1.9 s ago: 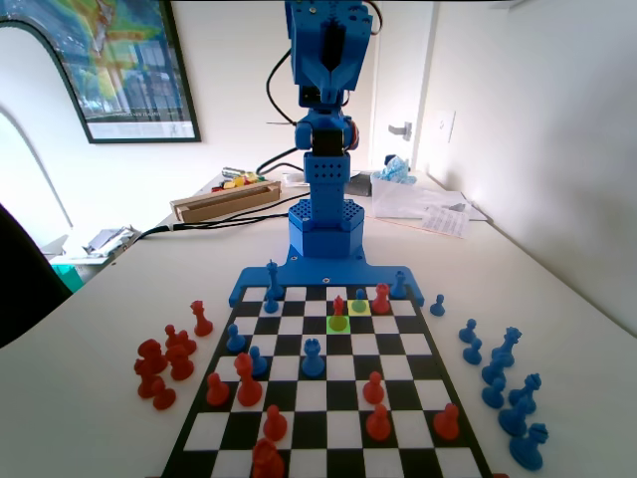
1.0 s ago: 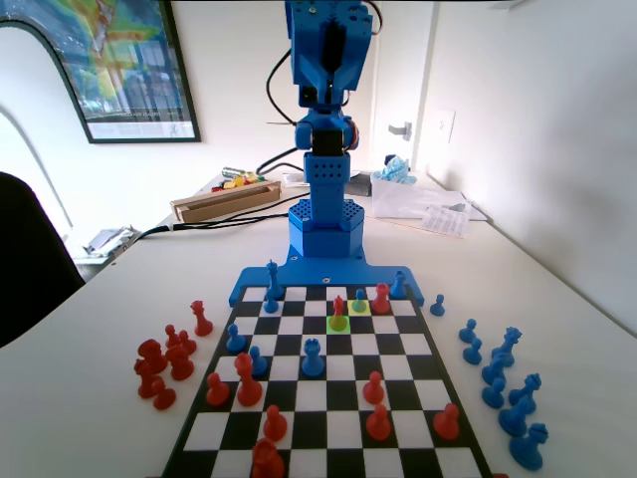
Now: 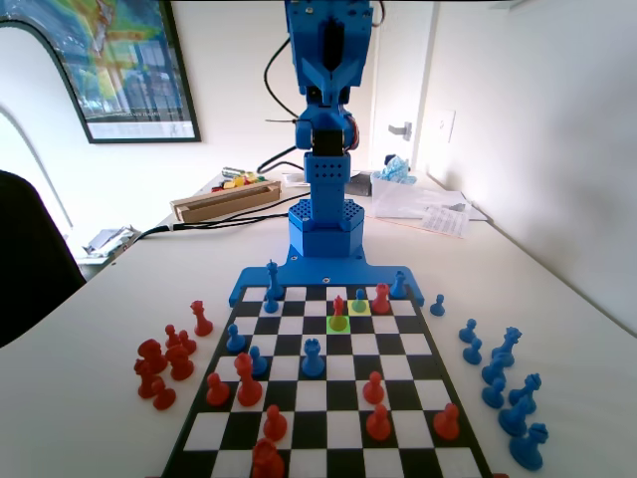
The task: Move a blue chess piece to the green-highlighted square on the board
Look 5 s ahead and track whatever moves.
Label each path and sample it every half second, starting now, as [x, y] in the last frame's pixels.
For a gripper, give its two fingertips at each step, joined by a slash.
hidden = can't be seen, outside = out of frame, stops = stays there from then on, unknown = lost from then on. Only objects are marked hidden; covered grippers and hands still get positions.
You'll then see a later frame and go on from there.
red chess piece: [338, 316] [338, 316] [338, 316] [338, 316] [338, 316] [338, 316] [338, 316] [339, 316] [321, 309] [275, 294] [237, 287]
gripper: [322, 132]/[322, 132] [299, 173]/[299, 173] [290, 260]/[290, 260] [302, 308]/[302, 308] [316, 316]/[328, 324] [324, 320]/[337, 327] [327, 324]/[337, 330] [329, 327]/[336, 331] [331, 328]/[333, 330] [315, 320]/[317, 322] [203, 288]/[204, 289]

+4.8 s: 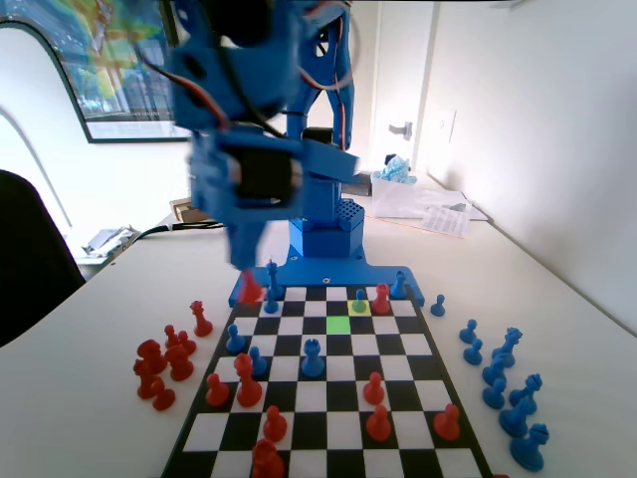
red chess piece: [248, 285] [221, 291] [194, 297] [175, 304] [186, 313] stops
gripper: [247, 301]/[249, 302] [170, 275]/[170, 276] [173, 285]/[173, 287] [166, 313]/[165, 314] [181, 322]/[181, 324] [187, 321]/[186, 329] [197, 313]/[197, 322] [199, 293]/[201, 301] [264, 303]/[272, 310] [325, 300]/[335, 305] [339, 296]/[350, 300]

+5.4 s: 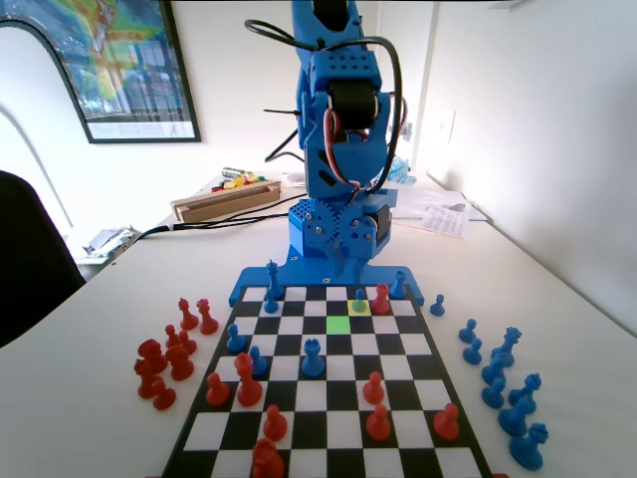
blue pawn: [359, 302] [359, 302] [359, 302] [359, 302] [359, 302] [359, 302] [359, 302] [359, 302] [358, 301] [349, 307] [342, 314]
gripper: [342, 300]/[354, 304] [341, 305]/[352, 309] [345, 308]/[355, 312] [350, 312]/[361, 317] [355, 315]/[366, 320] [352, 312]/[362, 317] [352, 314]/[362, 318] [352, 314]/[360, 318] [353, 314]/[354, 314] [342, 319]/[343, 320] [336, 330]/[338, 331]

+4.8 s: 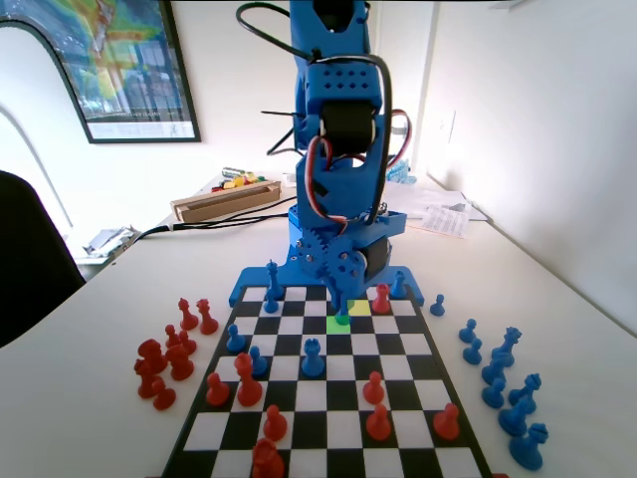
gripper: [338, 328]/[339, 329] [337, 331]/[339, 332] [332, 330]/[334, 330] [329, 331]/[339, 337] [328, 331]/[339, 337] [315, 290]/[315, 290] [316, 191]/[316, 191] [323, 120]/[323, 120] [324, 130]/[324, 130] stops

